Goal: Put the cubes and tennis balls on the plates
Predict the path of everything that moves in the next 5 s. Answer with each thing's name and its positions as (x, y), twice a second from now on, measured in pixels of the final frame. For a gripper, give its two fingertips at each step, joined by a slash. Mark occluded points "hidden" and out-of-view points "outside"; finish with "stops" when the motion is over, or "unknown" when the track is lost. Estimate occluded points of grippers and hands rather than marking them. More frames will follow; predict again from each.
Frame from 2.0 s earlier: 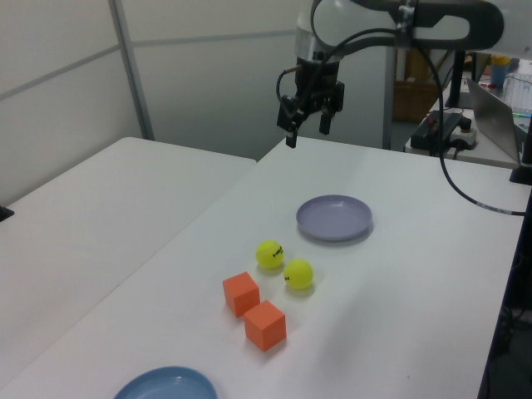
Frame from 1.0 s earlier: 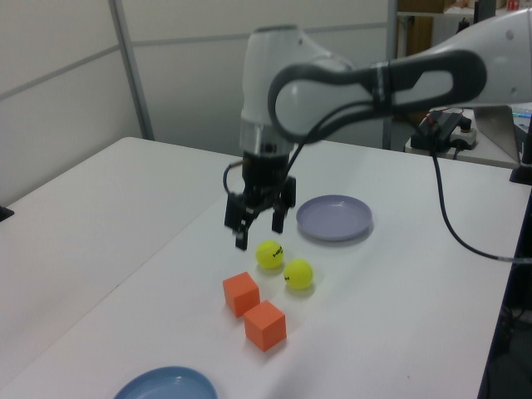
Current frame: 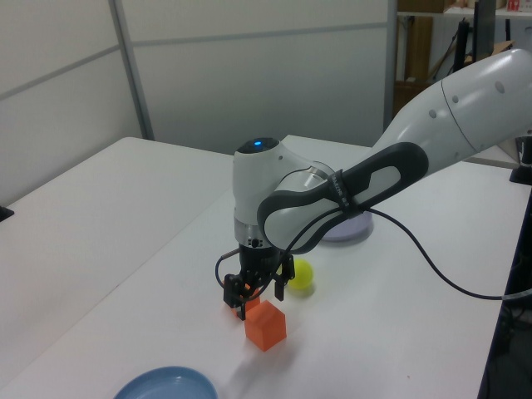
orange cube: (265, 325) (265, 325) (265, 326) (236, 321) (200, 347) (179, 376) (172, 395) stops
gripper: (277, 300)/(241, 317) (281, 308)/(246, 327) (277, 315)/(244, 333) (254, 309)/(231, 321) (211, 332)/(185, 348) (187, 363)/(160, 381) (175, 380)/outside (173, 354)/(126, 373) (199, 282)/(157, 291) (229, 271)/(191, 284) (247, 265)/(211, 278)

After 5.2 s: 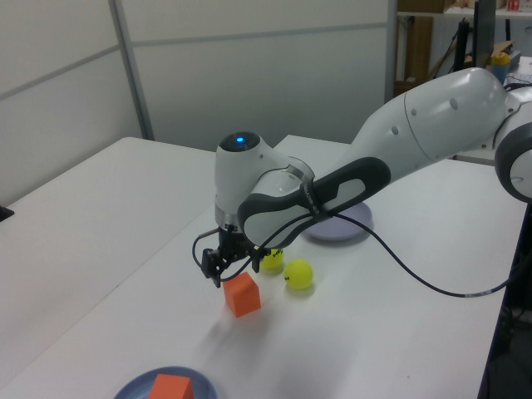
orange cube: (241, 294) (241, 294) (232, 285) (191, 315) (171, 354) (171, 372) stops
gripper: (253, 271)/(217, 284) (260, 283)/(225, 298) (246, 283)/(223, 292) (199, 289)/(173, 300) (179, 346)/(151, 363) (184, 364)/(157, 383) (180, 337)/(139, 361) (225, 266)/(184, 284) (284, 243)/(251, 260) (314, 240)/(284, 256) (313, 258)/(284, 276)

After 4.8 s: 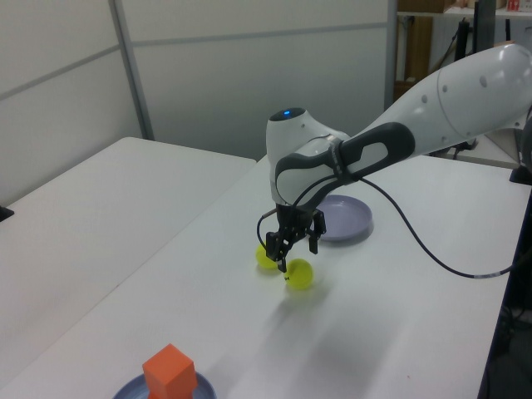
yellow tennis ball: (298, 273) (299, 272) (307, 255) (327, 205) (333, 211) (331, 224) stops
yellow tennis ball: (269, 254) (269, 254) (269, 254) (269, 254) (269, 254) (269, 254) (269, 254) (269, 254) (274, 254) (278, 234) (312, 206)
gripper: (312, 254)/(283, 270) (314, 266)/(286, 284) (313, 263)/(294, 275) (341, 203)/(321, 209) (342, 217)/(323, 222) (337, 205)/(310, 213) (295, 223)/(267, 229) (287, 233)/(259, 241) (283, 256)/(259, 264) (285, 239)/(265, 245) (322, 206)/(303, 211)

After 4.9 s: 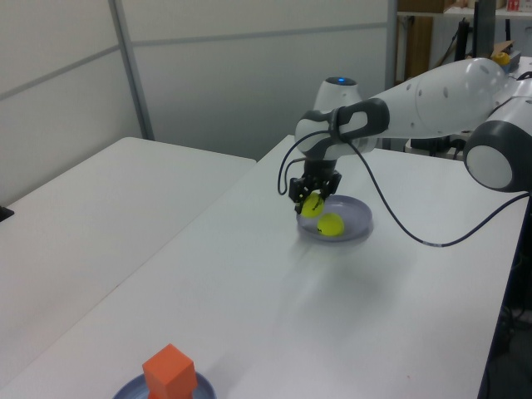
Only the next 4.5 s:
yellow tennis ball: (311, 205) (315, 210) (338, 206) (357, 207) stops
gripper: (315, 210)/(296, 215) (328, 203)/(305, 208) (327, 188)/(300, 193) (318, 177)/(290, 186) (319, 164)/(291, 179) (327, 156)/(299, 172) (343, 141)/(318, 156) (363, 148)/(343, 164) (373, 142)/(353, 157) (368, 144)/(350, 160)

